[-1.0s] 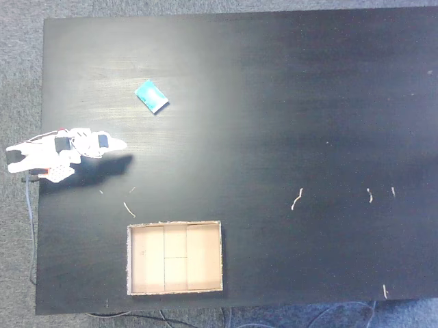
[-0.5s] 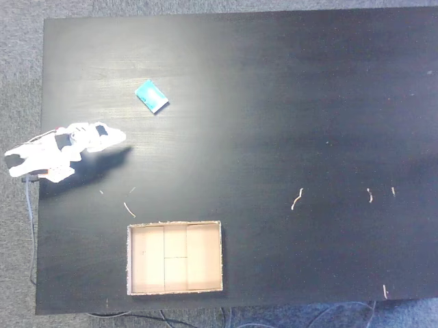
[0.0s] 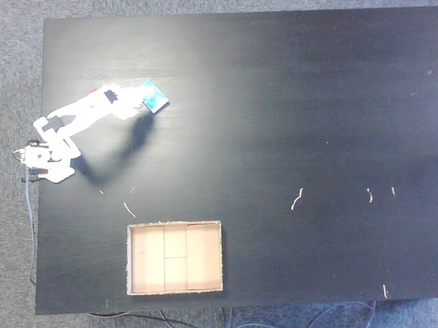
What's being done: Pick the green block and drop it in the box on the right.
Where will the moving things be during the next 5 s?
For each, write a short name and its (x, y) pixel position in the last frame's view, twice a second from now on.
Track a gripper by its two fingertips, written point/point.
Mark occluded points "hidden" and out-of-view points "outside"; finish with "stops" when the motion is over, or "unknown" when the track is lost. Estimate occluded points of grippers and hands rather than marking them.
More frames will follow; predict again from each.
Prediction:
green-blue block: (152, 96) (152, 97) (153, 115) (160, 189) (168, 249) (178, 255) stops
gripper: (138, 108)/(151, 92) (144, 104)/(157, 89) (142, 107)/(149, 99) (149, 237)/(155, 236) (166, 250)/(174, 250) (163, 255)/(180, 256) (125, 154)/(125, 153) (130, 148)/(130, 148) stops

